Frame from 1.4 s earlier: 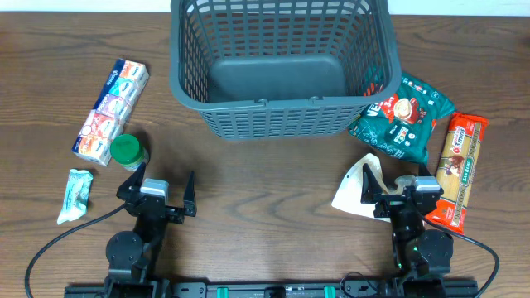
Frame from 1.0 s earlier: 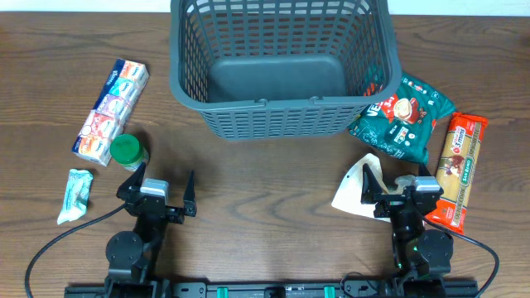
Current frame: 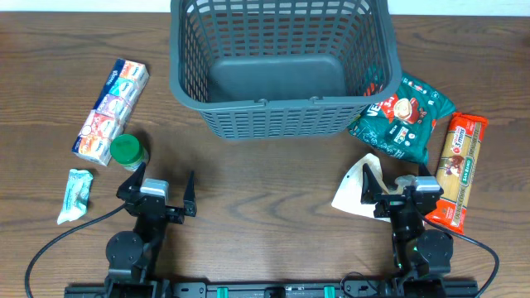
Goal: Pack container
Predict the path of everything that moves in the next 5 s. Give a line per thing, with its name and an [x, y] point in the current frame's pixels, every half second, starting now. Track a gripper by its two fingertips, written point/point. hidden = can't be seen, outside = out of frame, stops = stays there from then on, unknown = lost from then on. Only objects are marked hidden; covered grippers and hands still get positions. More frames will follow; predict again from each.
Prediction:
robot's left gripper: [146, 165]/[191, 173] [146, 165]/[191, 173] [145, 174]/[188, 177] [128, 170]/[175, 167] [132, 161]/[179, 160] stops
robot's right gripper: [371, 167]/[414, 166] [373, 165]/[417, 165] [367, 171]/[407, 171] [394, 161]/[442, 170] [451, 98]/[497, 114] [426, 102]/[458, 109] [420, 125]/[447, 135] [403, 132]/[427, 141] [395, 124]/[419, 129] [401, 122]/[417, 126] [411, 126]/[411, 126]

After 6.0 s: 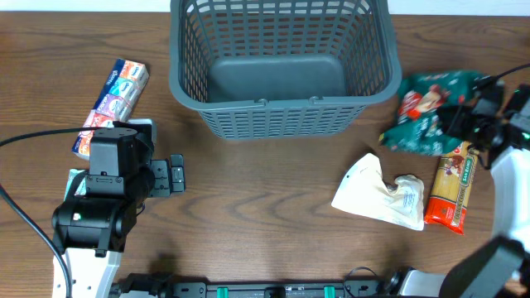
green Nescafe coffee bag: [431, 112] [456, 57] [420, 35] [336, 55] [318, 69] [304, 80] stops
robot's right gripper: [449, 109]/[449, 109] [491, 59]/[491, 59] outside [330, 4]/[330, 4] [350, 8]/[364, 4] [452, 82]/[500, 104] [435, 123]/[488, 127] [385, 197]/[428, 179] [373, 199]/[405, 179] [385, 194]/[407, 165] [378, 201]/[397, 172]

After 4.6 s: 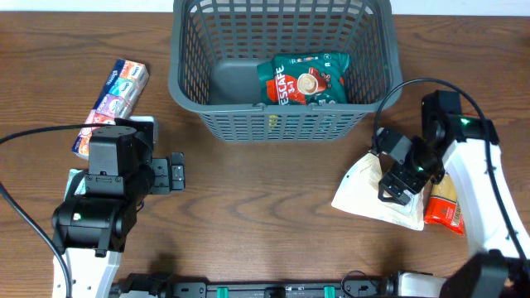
cream white pouch: [378, 194] [379, 197] [379, 195] [381, 178] [378, 168] [391, 154] [451, 74] [373, 34] [325, 45] [284, 67] [243, 90]
robot's right gripper: [383, 194]/[405, 164] [375, 206]/[395, 177] [375, 201]/[388, 182] [380, 177]/[380, 177] [380, 165]/[380, 165] [396, 147]/[396, 147] [470, 68]/[470, 68] outside [287, 39]/[287, 39] [241, 96]/[244, 85] [243, 81]/[261, 44]

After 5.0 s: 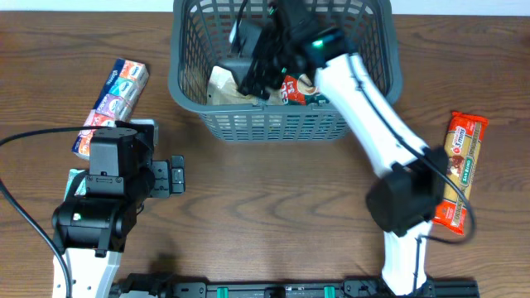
orange spaghetti packet: [456, 172] [456, 172] [456, 172] [456, 172] [456, 172] [456, 172] [452, 169] [434, 155] [470, 46] [358, 22] [288, 60]
robot's right gripper: [243, 81]/[261, 44] [496, 35]/outside [513, 122]/outside [457, 150]/[493, 174] [444, 158]/[479, 180] [436, 162]/[471, 181] [448, 165]/[460, 171] [432, 149]/[433, 150] [455, 25]/[456, 25] [333, 6]/[334, 5] [270, 62]/[270, 61]

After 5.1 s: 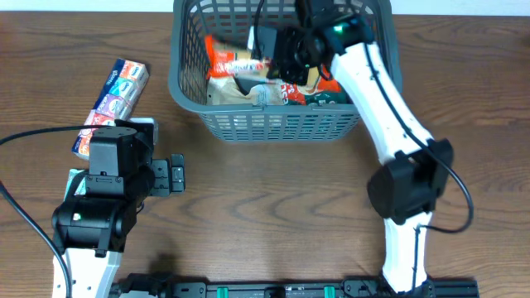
orange spaghetti packet: [274, 68] [278, 89] stops
multicolour tissue multipack: [111, 111] [111, 111] [111, 111] [111, 111] [111, 111] [102, 95] [90, 75] [78, 55] [168, 45] [283, 38] [274, 48]
robot's left gripper: [131, 159]/[179, 161] [131, 159]/[179, 161] [97, 136]/[151, 132] [40, 88]/[95, 91] [74, 96]/[116, 104] [93, 115]/[129, 121] [104, 112]/[116, 114] [49, 37]/[68, 36] [219, 11]/[231, 25] [269, 40]/[274, 53] [250, 36]/[265, 73]
robot's right gripper: [272, 74]/[272, 73] [270, 98]/[278, 63] outside [462, 16]/[526, 9] [464, 14]/[528, 8] [465, 13]/[528, 8] [471, 19]/outside [495, 77]/outside [460, 107]/[501, 128] [449, 116]/[488, 137] [449, 116]/[488, 137]

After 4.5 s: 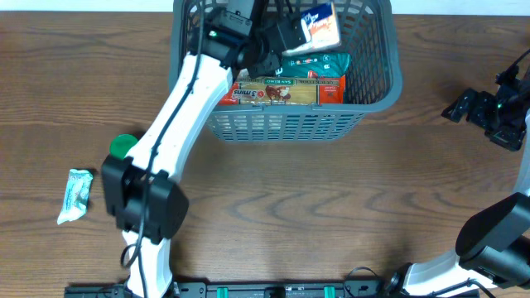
multicolour tissue multipack: [283, 38] [274, 48] [265, 57] [261, 61] stops
green-lidded jar: [129, 152] [129, 152] [129, 152] [129, 152] [129, 152] [129, 152] [130, 153] [131, 153] [132, 156] [133, 160] [134, 163]
robot's left gripper: [269, 40]/[274, 53] [250, 36]/[265, 73] outside/[222, 15] [32, 121]/[92, 111] [81, 146]/[125, 131] [98, 151]/[137, 138] [107, 158]/[143, 145] [116, 156]/[153, 145] [125, 167]/[161, 157] [125, 168]/[161, 158] [111, 161]/[150, 152]

